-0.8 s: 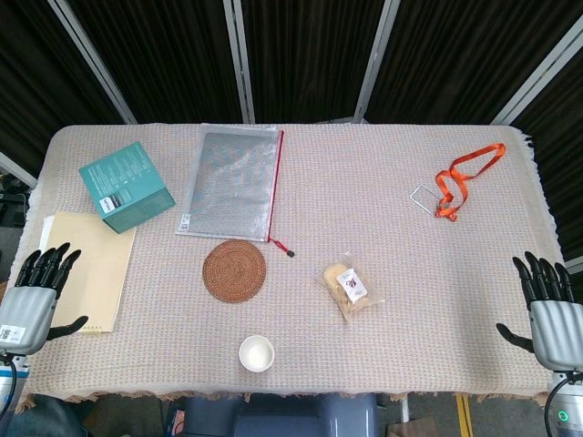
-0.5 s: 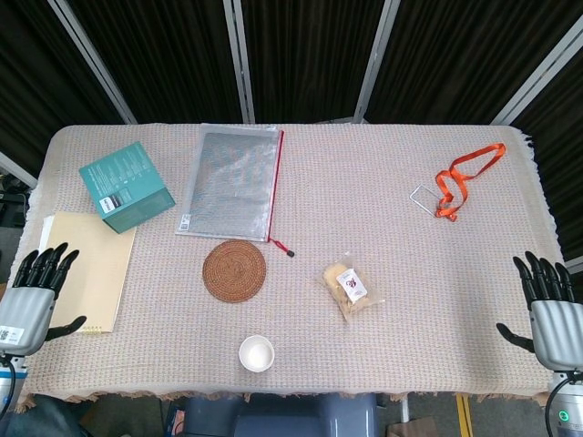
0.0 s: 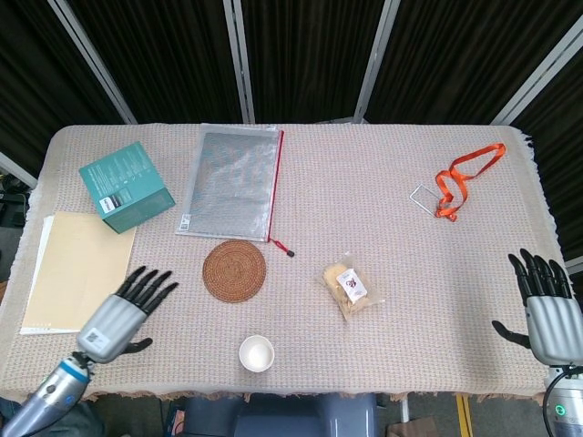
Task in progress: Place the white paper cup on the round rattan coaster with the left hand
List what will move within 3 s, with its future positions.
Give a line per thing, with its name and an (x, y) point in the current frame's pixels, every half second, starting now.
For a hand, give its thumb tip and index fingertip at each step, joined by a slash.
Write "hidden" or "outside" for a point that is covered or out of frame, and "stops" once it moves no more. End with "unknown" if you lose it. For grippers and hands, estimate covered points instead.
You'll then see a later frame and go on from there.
white paper cup: (257, 353) (257, 353) (257, 352) (250, 326) (236, 279) (234, 266) (239, 266)
left robot hand: (151, 341)/(177, 284) (220, 357)/(261, 325) (243, 361)/(273, 335) (248, 338)/(269, 314) (231, 291)/(249, 262) (228, 280)/(248, 242) (230, 284)/(258, 233)
right robot hand: (494, 322)/(509, 255) (505, 320)/(524, 253) (508, 318)/(528, 251) stops

